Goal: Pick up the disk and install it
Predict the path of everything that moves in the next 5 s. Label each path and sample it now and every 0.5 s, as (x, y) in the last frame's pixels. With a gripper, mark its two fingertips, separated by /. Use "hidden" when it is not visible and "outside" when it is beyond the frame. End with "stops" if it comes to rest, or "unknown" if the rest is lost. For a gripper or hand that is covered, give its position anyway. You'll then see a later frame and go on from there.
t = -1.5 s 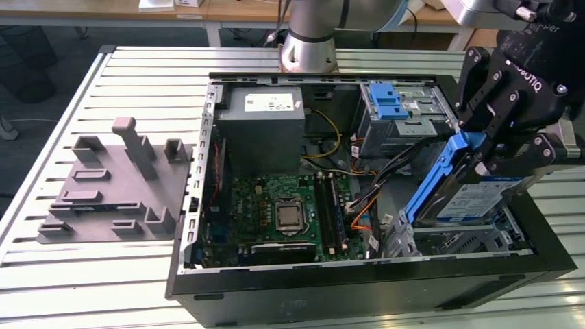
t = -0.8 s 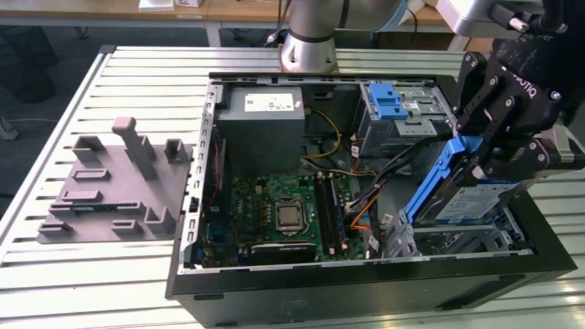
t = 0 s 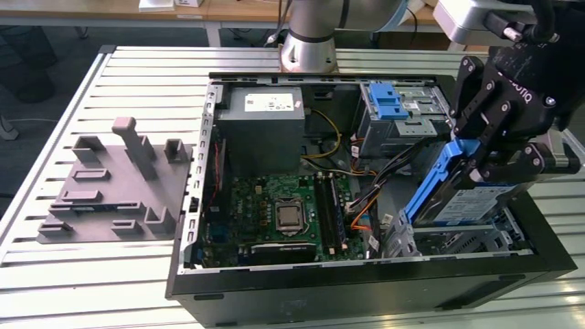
hard disk in blue caddy: (476, 185) (475, 186) (474, 188) (473, 189) (471, 191) (470, 192) (468, 193) (467, 195) (466, 196) (464, 197) (461, 201)
gripper: (452, 162)/(462, 183) (450, 164)/(460, 185) (449, 166)/(459, 186) (448, 167)/(458, 188) (447, 169)/(456, 189) (446, 170)/(455, 191) (445, 172)/(454, 192) (444, 173)/(453, 194) (443, 175)/(452, 195) stops

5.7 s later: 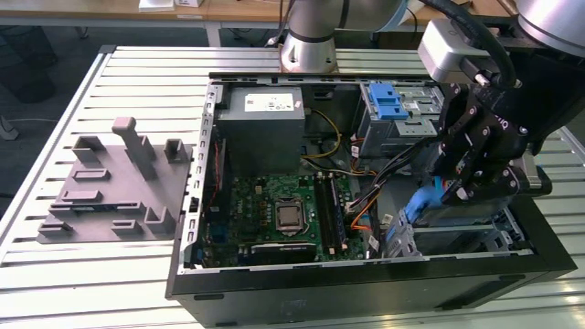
hard disk in blue caddy: (448, 217) (444, 222) (440, 227) (436, 232) stops
gripper: (441, 177)/(450, 198) (440, 175)/(451, 200) (441, 177)/(450, 199) (443, 185)/(446, 191) stops

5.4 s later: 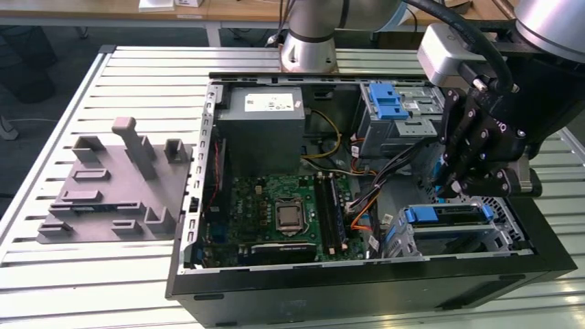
gripper: (443, 187)/(445, 192) (441, 181)/(448, 198) (440, 177)/(450, 201) (442, 175)/(453, 199) (444, 174)/(455, 198) (445, 171)/(455, 195) (448, 169)/(459, 192) (451, 168)/(462, 191) (454, 167)/(465, 190) (458, 166)/(469, 189) (461, 165)/(472, 188)

